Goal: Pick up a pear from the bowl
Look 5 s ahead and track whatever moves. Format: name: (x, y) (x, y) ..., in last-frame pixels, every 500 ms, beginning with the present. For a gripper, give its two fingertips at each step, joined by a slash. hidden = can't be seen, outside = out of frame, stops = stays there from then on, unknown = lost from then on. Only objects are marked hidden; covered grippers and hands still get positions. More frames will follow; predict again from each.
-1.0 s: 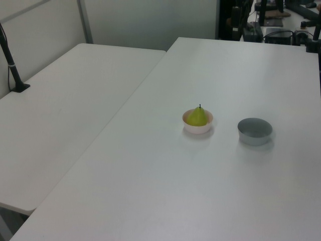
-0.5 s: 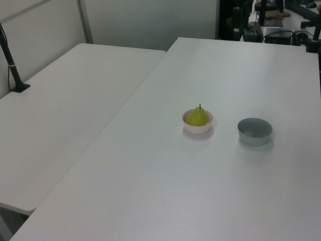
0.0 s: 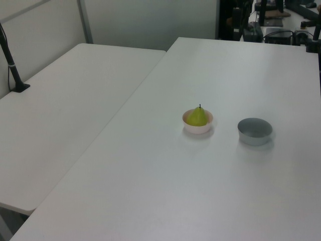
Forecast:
green pear: (198, 117) (198, 117) (198, 117) (198, 117) (198, 117) (198, 117) (198, 118) (198, 117) (198, 105) (205, 84) (214, 80)
black robot gripper: (236, 39)/(238, 35) (228, 48)/(231, 43) (207, 86)/(212, 73) (200, 106)/(204, 92) (197, 116)/(202, 102) (196, 120)/(200, 108) (196, 122)/(199, 112) (196, 121)/(199, 111) (197, 109)/(200, 100) (204, 87)/(206, 80) (212, 83)/(214, 77)

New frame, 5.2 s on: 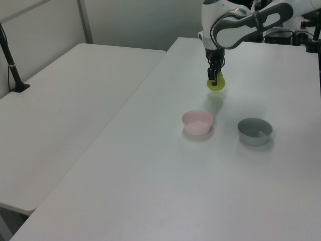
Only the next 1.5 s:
black robot gripper: (214, 85)/(216, 79) (212, 85)/(215, 78) (211, 75)/(214, 66) (214, 64)/(218, 56)

